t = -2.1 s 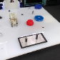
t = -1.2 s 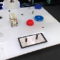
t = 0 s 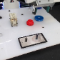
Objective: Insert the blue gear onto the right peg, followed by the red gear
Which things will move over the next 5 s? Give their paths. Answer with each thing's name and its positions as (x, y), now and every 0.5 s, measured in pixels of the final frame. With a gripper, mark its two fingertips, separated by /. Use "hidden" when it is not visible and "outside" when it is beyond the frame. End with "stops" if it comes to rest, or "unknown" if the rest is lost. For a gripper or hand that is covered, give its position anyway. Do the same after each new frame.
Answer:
blue gear: (39, 18) (39, 18) (39, 18) (39, 18) (41, 18) (43, 16) (44, 17) (44, 19) (41, 26) (40, 32) (39, 33)
gripper: (29, 16)/(43, 12) (29, 22)/(42, 19) (30, 24)/(42, 20) (31, 23)/(41, 20) (32, 23)/(41, 20) (33, 21)/(43, 18) (33, 22)/(44, 20) (31, 26)/(44, 23) (27, 34)/(41, 30) (25, 44)/(39, 40) (24, 46)/(38, 42)

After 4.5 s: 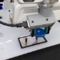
blue gear: (40, 32) (39, 33) (39, 34) (38, 35) (38, 38) (37, 38) stops
gripper: (25, 44)/(39, 40) (24, 46)/(38, 42) (24, 45)/(38, 41) (24, 46)/(37, 42) (24, 50)/(37, 46) (25, 50)/(38, 46) (21, 42)/(40, 36) (20, 31)/(38, 26) (17, 26)/(33, 22) (17, 27)/(32, 23) (17, 30)/(31, 26)

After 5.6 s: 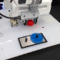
red gear: (30, 23) (31, 21) (32, 20) (35, 21) (38, 24) (40, 28) (41, 32) (41, 33) (41, 33) (39, 34) (38, 35)
gripper: (17, 30)/(31, 26) (21, 28)/(28, 26) (21, 26)/(29, 24) (22, 27)/(31, 25) (25, 31)/(34, 29) (27, 36)/(37, 34) (29, 42)/(38, 39) (29, 44)/(38, 42) (28, 42)/(38, 39) (26, 43)/(36, 41) (25, 45)/(35, 43)

